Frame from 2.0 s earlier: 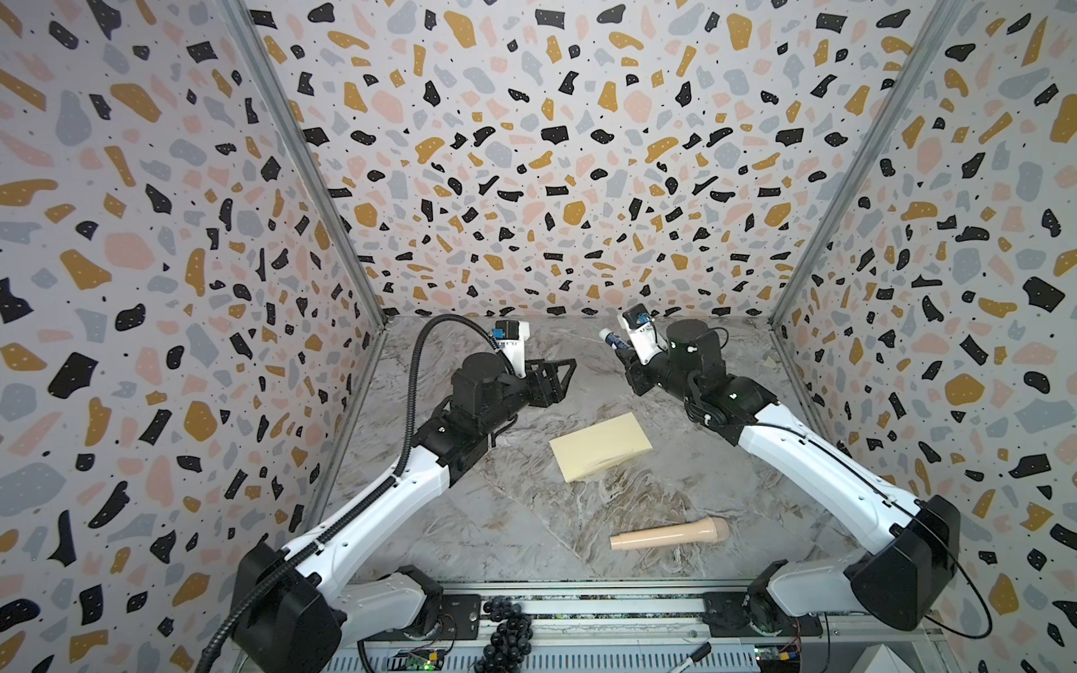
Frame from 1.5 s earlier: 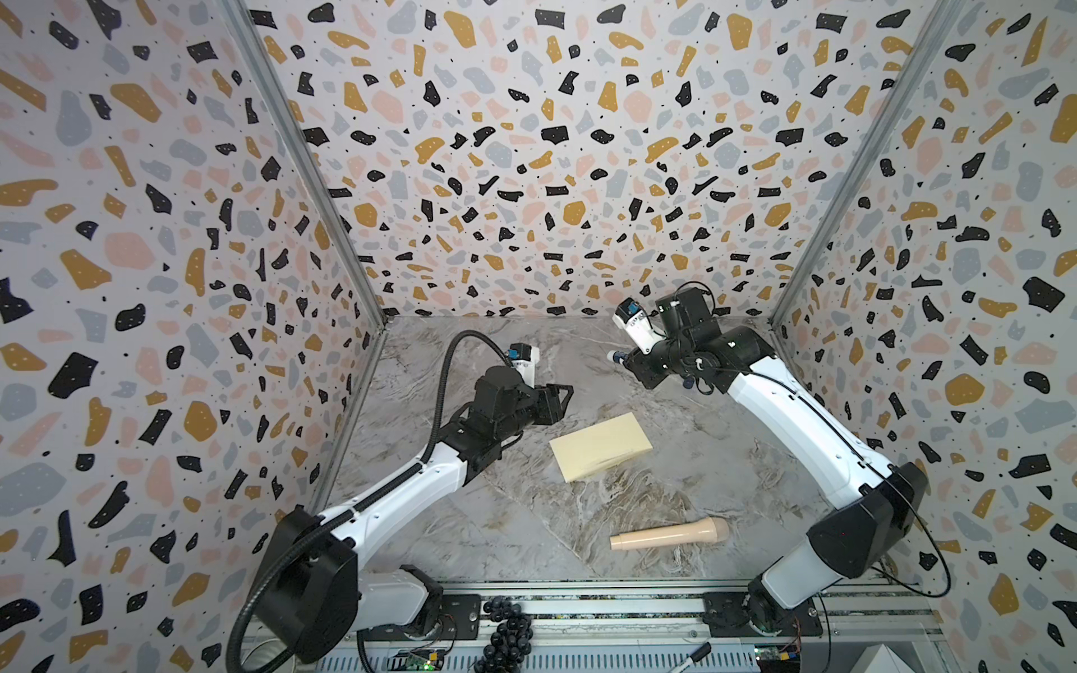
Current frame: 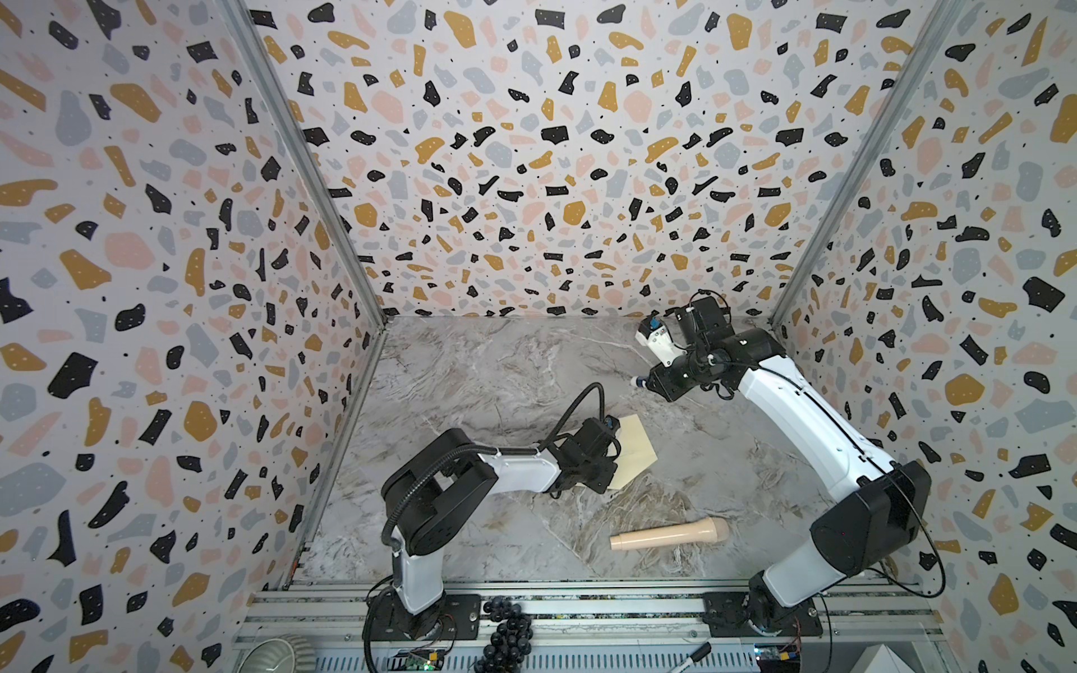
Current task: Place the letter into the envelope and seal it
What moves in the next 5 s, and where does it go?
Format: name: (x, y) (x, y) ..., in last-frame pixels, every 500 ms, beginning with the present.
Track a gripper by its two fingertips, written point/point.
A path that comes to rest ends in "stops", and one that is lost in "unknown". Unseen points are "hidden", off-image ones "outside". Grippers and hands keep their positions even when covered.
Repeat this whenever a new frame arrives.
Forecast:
blue and white glue stick: (646, 384) (641, 398) (614, 426) (612, 431) (610, 435) stops
robot's left gripper: (604, 469)/(604, 470) (610, 436)/(610, 436) (574, 431)/(574, 431) (578, 460)/(579, 460) (569, 481)/(570, 481) (571, 480)/(571, 481) (572, 480)/(572, 480) (573, 480)/(573, 481) (573, 478)/(574, 478) (588, 443)/(588, 443) (583, 451)/(583, 451)
robot's right gripper: (648, 386)/(656, 380) (646, 397)/(655, 391) (613, 434)/(620, 427) (611, 434)/(618, 427) (609, 444)/(616, 437) stops

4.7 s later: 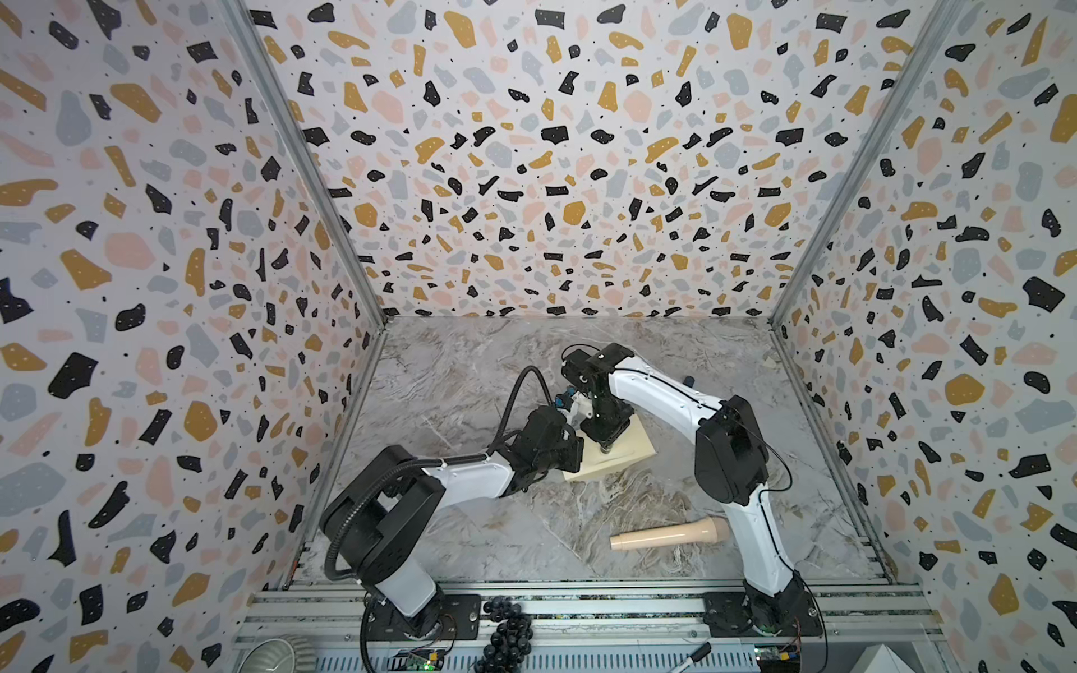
blue and white glue stick: (606, 439) (607, 438) (609, 437) (612, 436) (615, 434) (608, 433) (599, 431) (596, 434) (596, 434) (608, 429) (615, 419)

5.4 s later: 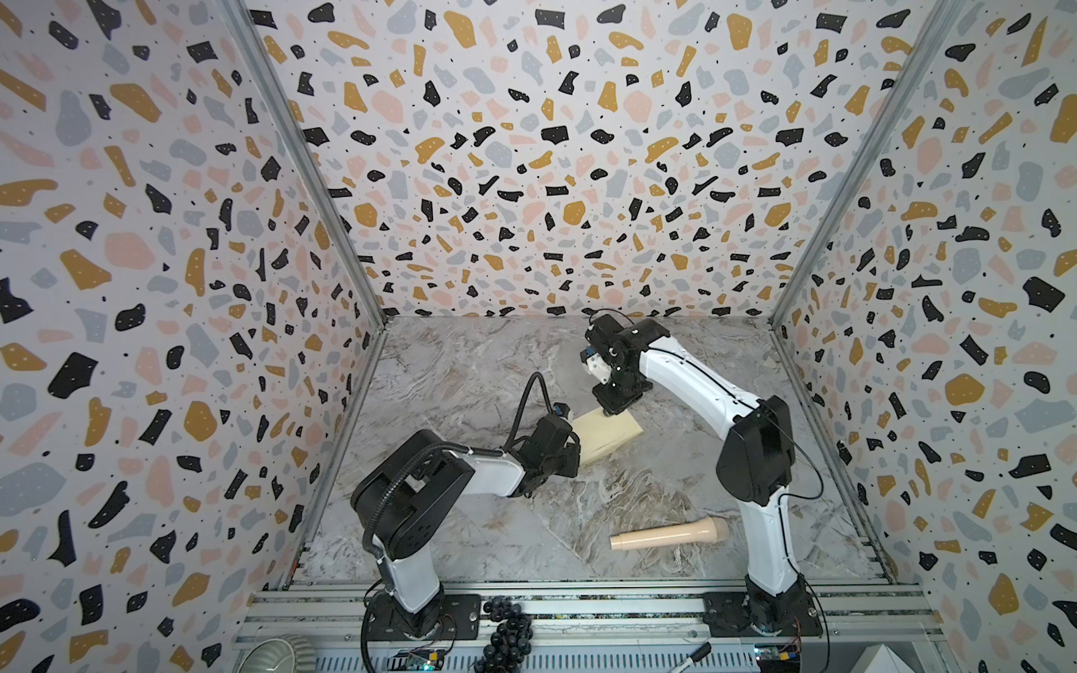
blue and white glue stick: (612, 405) (618, 374) (634, 356) (639, 349) (635, 342) (627, 344) (619, 348) (619, 348) (613, 347) (588, 352) (572, 366)
robot's left gripper: (571, 453)/(571, 453) (564, 454)/(564, 454) (570, 385)/(584, 388) (570, 355)/(595, 364) (594, 349)/(611, 361) (613, 342)/(623, 346) (621, 339)/(626, 341) (623, 339)/(626, 340) (617, 337)/(621, 339) (585, 344)/(592, 345) (567, 359)/(575, 362)
robot's right gripper: (609, 415)/(618, 409) (616, 378)/(624, 372) (634, 366)/(644, 359) (641, 361)/(650, 353) (640, 352)/(647, 345) (635, 353)/(641, 346) (624, 359)/(630, 352) (622, 360)/(628, 353) (608, 383)/(634, 350) (619, 394)/(651, 364) (627, 422)/(656, 430)

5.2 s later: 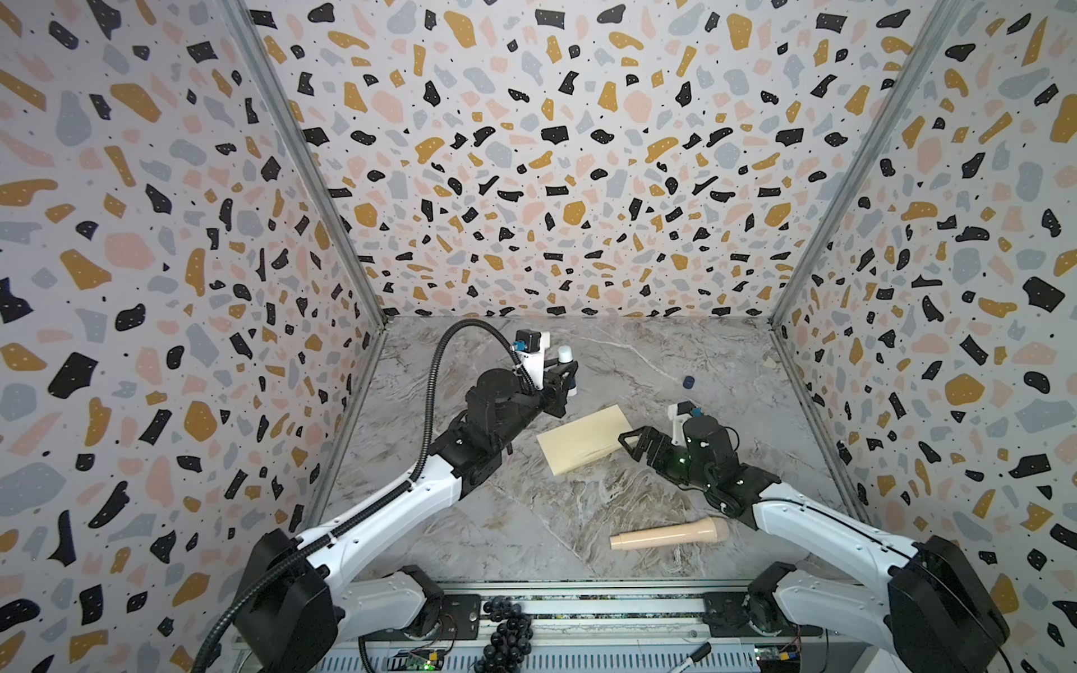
blue and white glue stick: (567, 370) (565, 375) (564, 377) (560, 378) (557, 379) (559, 382) (562, 393) (564, 399) (567, 413) (575, 428) (576, 432)
robot's left gripper: (566, 361)/(574, 363) (562, 365)/(570, 368) (561, 367)/(569, 369) (559, 369)/(567, 371) (554, 369)/(563, 371) (556, 372)/(564, 374) (561, 385)/(569, 387) (562, 392)/(570, 393) (568, 407)/(575, 408) (576, 428)/(583, 430) (576, 435)/(583, 436)
robot's right gripper: (621, 437)/(648, 453) (611, 442)/(631, 466) (608, 443)/(617, 455) (617, 445)/(617, 445) (615, 412)/(615, 412) (627, 420)/(627, 420) (627, 420)/(627, 420) (619, 395)/(637, 390) (673, 401)/(686, 404) (661, 426)/(662, 426) (642, 433)/(642, 433)

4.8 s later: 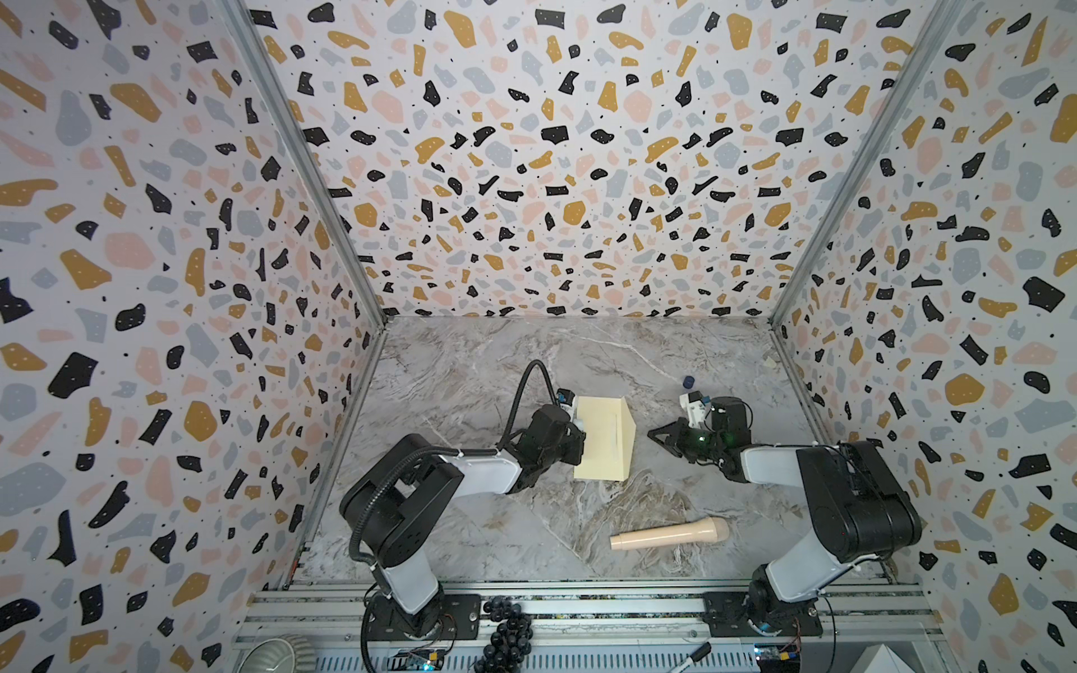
robot's right gripper: (649, 434)/(650, 434) (633, 431)/(633, 432) (619, 431)/(619, 432) (612, 435)/(612, 435) (607, 436)/(607, 436) (607, 438)/(607, 438) (606, 438)/(607, 438) (600, 433)/(600, 433) (596, 431)/(597, 431) (599, 435)/(599, 435) (601, 439)/(601, 439)

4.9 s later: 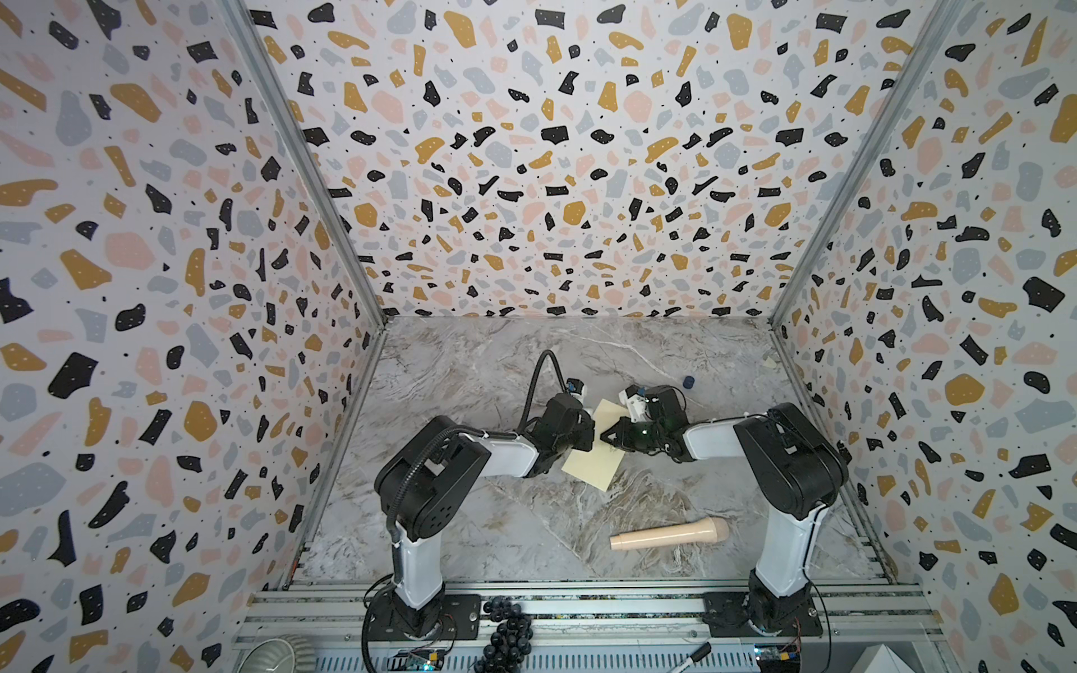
robot's right gripper: (601, 439)/(602, 439) (600, 439)/(601, 440) (608, 427)/(608, 427) (599, 460)/(599, 460) (598, 462)/(598, 462) (596, 459)/(597, 459) (598, 453)/(599, 453) (599, 442)/(599, 442) (600, 439)/(600, 439) (607, 434)/(608, 434) (619, 431)/(619, 431)

